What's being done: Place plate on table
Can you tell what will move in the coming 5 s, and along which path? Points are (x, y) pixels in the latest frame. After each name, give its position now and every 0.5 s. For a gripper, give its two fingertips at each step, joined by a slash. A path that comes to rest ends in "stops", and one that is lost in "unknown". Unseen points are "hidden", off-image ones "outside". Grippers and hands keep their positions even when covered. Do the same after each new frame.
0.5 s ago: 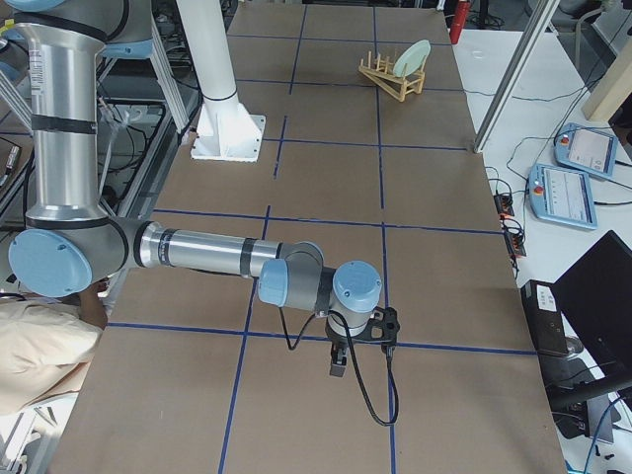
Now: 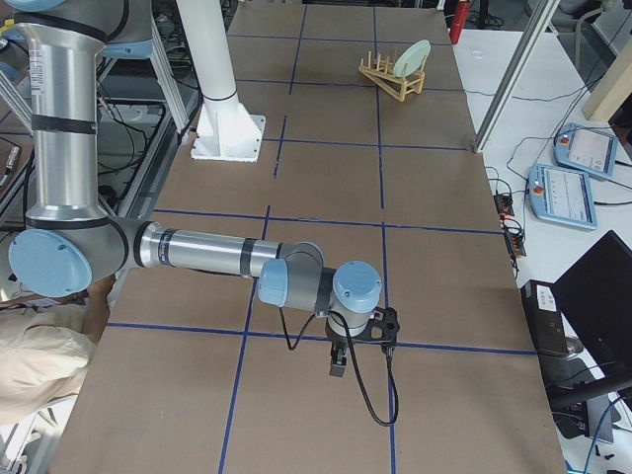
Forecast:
pale green plate: (412, 59) (412, 59) (412, 59) (412, 59) (412, 59) (412, 59) (412, 59) (413, 50) (415, 37) (411, 32) (391, 47)
right gripper: outside outside outside outside (420, 19)/(410, 14) (423, 29)/(413, 26) (428, 40)/(417, 39) (429, 32)/(421, 31) (430, 18)/(425, 16) (426, 14)/(423, 12) (410, 33)/(408, 30)

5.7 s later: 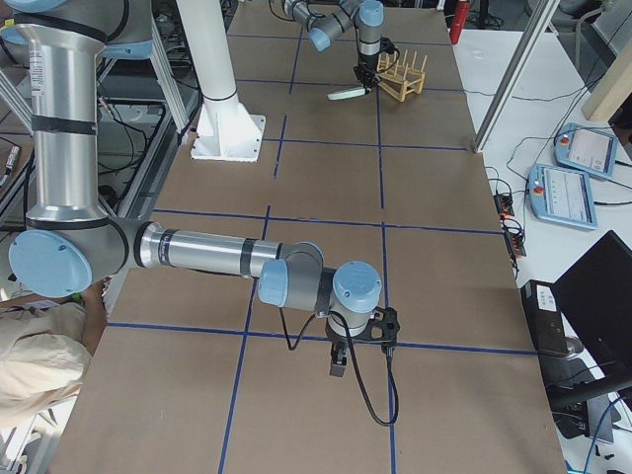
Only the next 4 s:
pale green plate: (348, 94) (339, 99) (332, 104) stops
right gripper: (368, 93)/(365, 89) (360, 100)/(355, 94) (352, 106)/(346, 99) outside outside outside outside outside outside

